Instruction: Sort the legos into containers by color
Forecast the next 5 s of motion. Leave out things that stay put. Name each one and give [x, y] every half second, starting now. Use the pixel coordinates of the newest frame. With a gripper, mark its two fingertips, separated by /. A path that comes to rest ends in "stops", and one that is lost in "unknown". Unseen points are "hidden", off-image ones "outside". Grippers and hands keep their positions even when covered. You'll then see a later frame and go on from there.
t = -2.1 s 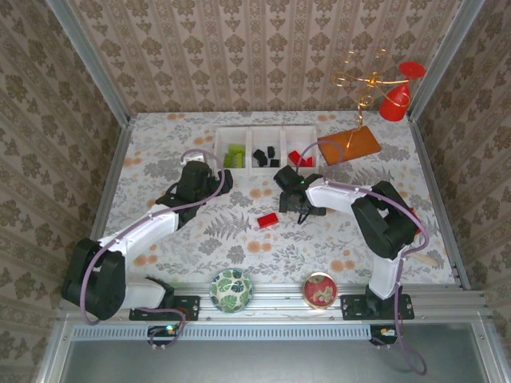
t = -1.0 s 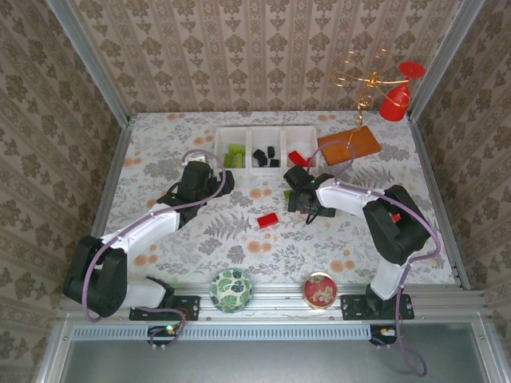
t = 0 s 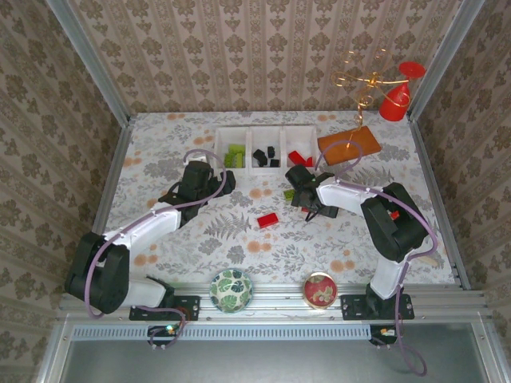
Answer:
robot's right gripper: [305, 201]/[330, 209] [307, 197]/[331, 206] [304, 199]/[330, 195] [303, 208]/[323, 197] [300, 212]/[317, 202] [306, 213]/[315, 208] [304, 209]/[311, 205] [296, 164]/[304, 161] [295, 149]/[302, 147] [301, 153]/[309, 151] [300, 153]/[311, 149]

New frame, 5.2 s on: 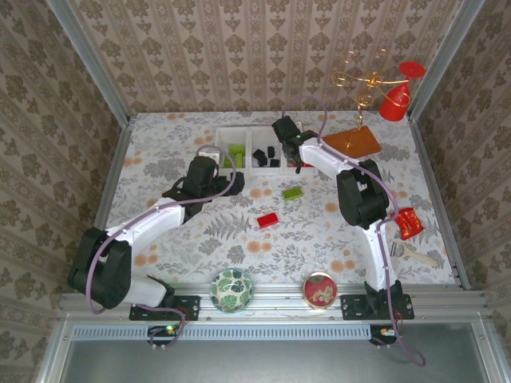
lime green lego brick: [292, 193] [292, 193] [292, 193] [292, 193] [292, 193] [291, 191] [290, 190] [285, 191] [260, 177] hidden hidden
robot's left gripper: [212, 177]/[239, 177] [231, 176]/[256, 182] [258, 177]/[278, 188] [276, 182]/[291, 192] [281, 187]/[295, 199] [282, 190]/[293, 200] [285, 192]/[291, 197] [279, 193]/[284, 198] [258, 177]/[265, 182] [227, 162]/[235, 164] [227, 154]/[234, 155]
robot's right gripper: [299, 153]/[312, 149] [296, 161]/[313, 156] [313, 179]/[336, 176] [334, 180]/[366, 183] [341, 181]/[374, 187] [342, 180]/[375, 186] [342, 180]/[375, 187] [341, 179]/[373, 186] [337, 180]/[369, 188] [330, 180]/[361, 187] [317, 185]/[347, 189]

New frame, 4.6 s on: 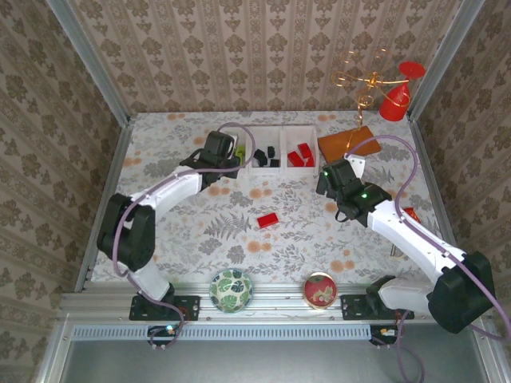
robot's left gripper: [227, 160]/[234, 162] [226, 154]/[234, 155] [221, 155]/[234, 156] [210, 152]/[233, 152] [189, 165]/[218, 162] [181, 167]/[209, 161] [180, 167]/[208, 161] [180, 168]/[208, 162] [178, 170]/[206, 163] stops
robot's right gripper: [328, 180]/[359, 187] [311, 187]/[341, 189] [285, 195]/[314, 190] [265, 211]/[291, 202] [252, 214]/[275, 204] [251, 222]/[273, 212] [254, 233]/[271, 222] [258, 233]/[270, 225] [264, 227]/[270, 223] [268, 207]/[276, 203] [295, 179]/[303, 177]

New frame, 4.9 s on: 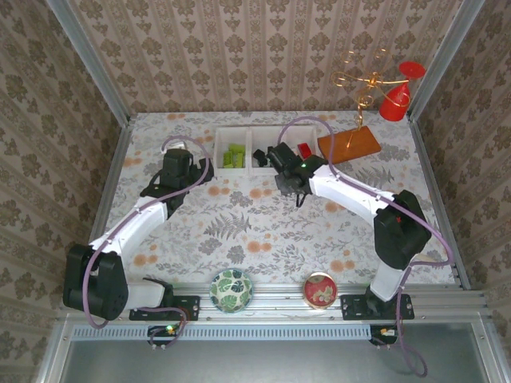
robot's left gripper: [176, 171]/[204, 164] [176, 171]/[203, 164] [175, 171]/[202, 163] [174, 171]/[201, 163] [174, 171]/[201, 163] [173, 171]/[201, 163] [165, 175]/[193, 167] [147, 187]/[178, 180] [143, 187]/[172, 183] [154, 183]/[182, 182] [155, 181]/[182, 181]
robot's right gripper: [289, 184]/[297, 182] [300, 158]/[309, 156] [296, 147]/[304, 146] [298, 147]/[306, 145] [295, 146]/[307, 144] [298, 148]/[313, 146] [303, 165]/[324, 163] [338, 170]/[370, 174] [360, 174]/[392, 183] [356, 173]/[387, 179] [349, 176]/[378, 178]

